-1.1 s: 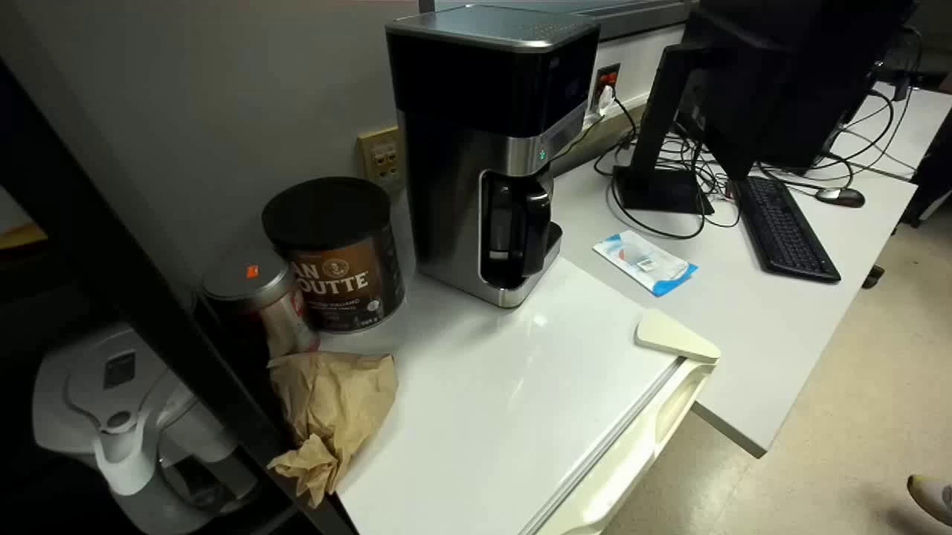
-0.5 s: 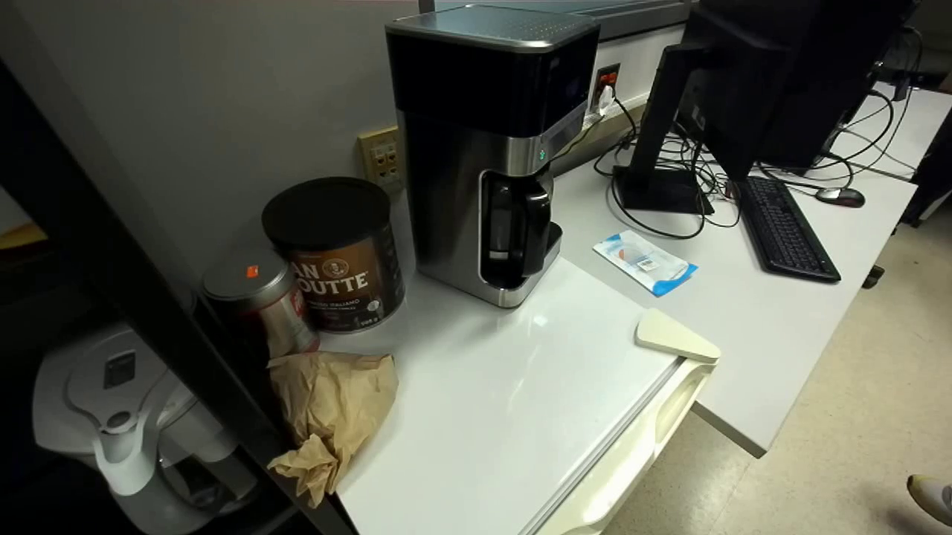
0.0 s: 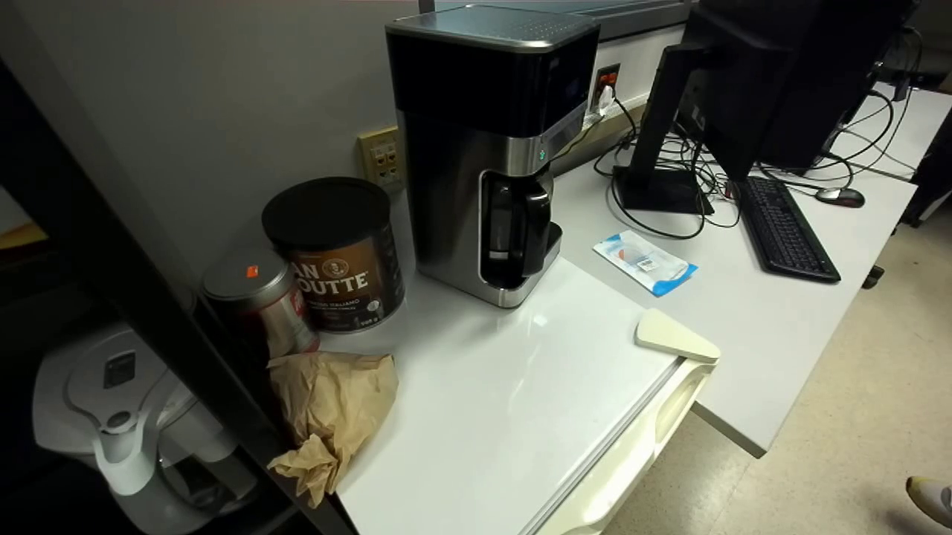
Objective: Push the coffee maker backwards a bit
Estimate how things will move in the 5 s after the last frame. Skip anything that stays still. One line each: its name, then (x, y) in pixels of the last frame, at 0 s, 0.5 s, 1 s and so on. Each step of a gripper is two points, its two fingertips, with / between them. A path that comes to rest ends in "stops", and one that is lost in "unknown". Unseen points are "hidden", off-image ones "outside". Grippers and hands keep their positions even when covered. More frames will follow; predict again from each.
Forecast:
black robot gripper: outside outside (828, 77)/(836, 94) (741, 103)/(750, 119) (686, 107)/(694, 120) (630, 111)/(638, 120) (596, 111)/(602, 119) (580, 108)/(584, 117) (579, 108)/(583, 117) (593, 122)/(599, 131) (634, 115)/(640, 123)

